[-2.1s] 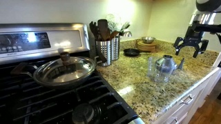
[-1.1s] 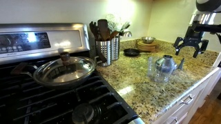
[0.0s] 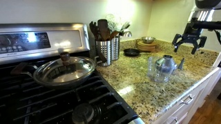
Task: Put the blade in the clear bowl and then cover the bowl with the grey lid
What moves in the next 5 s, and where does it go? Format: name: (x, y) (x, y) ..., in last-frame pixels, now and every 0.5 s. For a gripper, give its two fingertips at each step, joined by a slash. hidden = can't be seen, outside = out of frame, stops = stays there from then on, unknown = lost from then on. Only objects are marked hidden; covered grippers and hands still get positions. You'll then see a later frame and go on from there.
gripper: (192, 54)/(176, 52) (191, 48)/(175, 47) (193, 47)/(177, 46) (192, 50)/(177, 49) (193, 51)/(177, 50) (193, 55)/(177, 53) (192, 57)/(177, 56) (189, 60)/(177, 58) (188, 61)/(179, 60) (185, 60)/(181, 60) (184, 60)/(182, 60)

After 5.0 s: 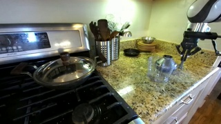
grey chopper blade: (181, 64) (182, 63) (184, 59) (187, 51) (190, 44) (188, 40) (182, 40) (178, 41) (177, 41) (175, 43) (170, 47)
gripper: (184, 60)/(182, 60) (185, 59)/(183, 59) (187, 54)/(185, 54) (190, 47)/(188, 47) (193, 39)/(191, 39) (191, 34)/(189, 34) (185, 33)/(182, 34) (180, 34)/(178, 35) (180, 34)/(178, 35) (177, 35)/(174, 36) (171, 40)/(169, 40)

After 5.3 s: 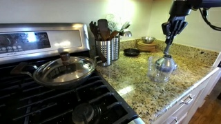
grey chopper blade: (167, 49) (165, 53) (164, 56) (163, 57) (162, 59) (161, 60) (162, 61) (161, 63) (159, 65) (159, 66) (159, 68)
gripper: (169, 43)/(167, 43) (167, 46)/(165, 47) (166, 50)/(164, 50) (166, 50)/(164, 51) (164, 51)/(162, 51) (163, 52)/(162, 52) (164, 53)/(162, 53) (163, 55)/(161, 56) (160, 57)/(158, 58) (160, 58)/(158, 59) (161, 61)/(160, 61)

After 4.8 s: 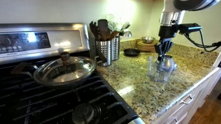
gripper: (161, 60)/(160, 60) (160, 60)/(158, 61) (160, 61)/(159, 61) (161, 62)/(159, 63) (160, 63)/(159, 64) (162, 63)/(158, 65) (165, 57)/(157, 60) (170, 46)/(162, 49) (178, 43)/(169, 47) (177, 45)/(168, 49) (175, 48)/(166, 51)

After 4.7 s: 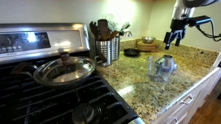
grey conical lid: (166, 63) (166, 63) (166, 63) (166, 63) (166, 63) (166, 63) (166, 63) (166, 63) (166, 63) (166, 61) (168, 58)
gripper: (176, 46)/(167, 49) (175, 49)/(166, 52) (175, 49)/(166, 52) (175, 51)/(167, 54) (175, 53)/(167, 56) (173, 55)/(166, 57) (172, 56)/(165, 58) (170, 57)/(165, 59) (169, 57)/(165, 58) (170, 56)/(166, 58) (170, 54)/(166, 55)

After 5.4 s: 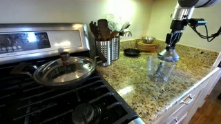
grey conical lid: (169, 55) (172, 47) (172, 41) (168, 43) (167, 47) (166, 50) (166, 54) (164, 55) (162, 56) stops
gripper: (172, 48)/(168, 50) (176, 40)/(172, 42) (176, 33)/(171, 35) (171, 34)/(167, 36) (169, 39)/(166, 42) (169, 43)/(166, 46) (167, 45)/(165, 49) (164, 48)/(162, 50) stops

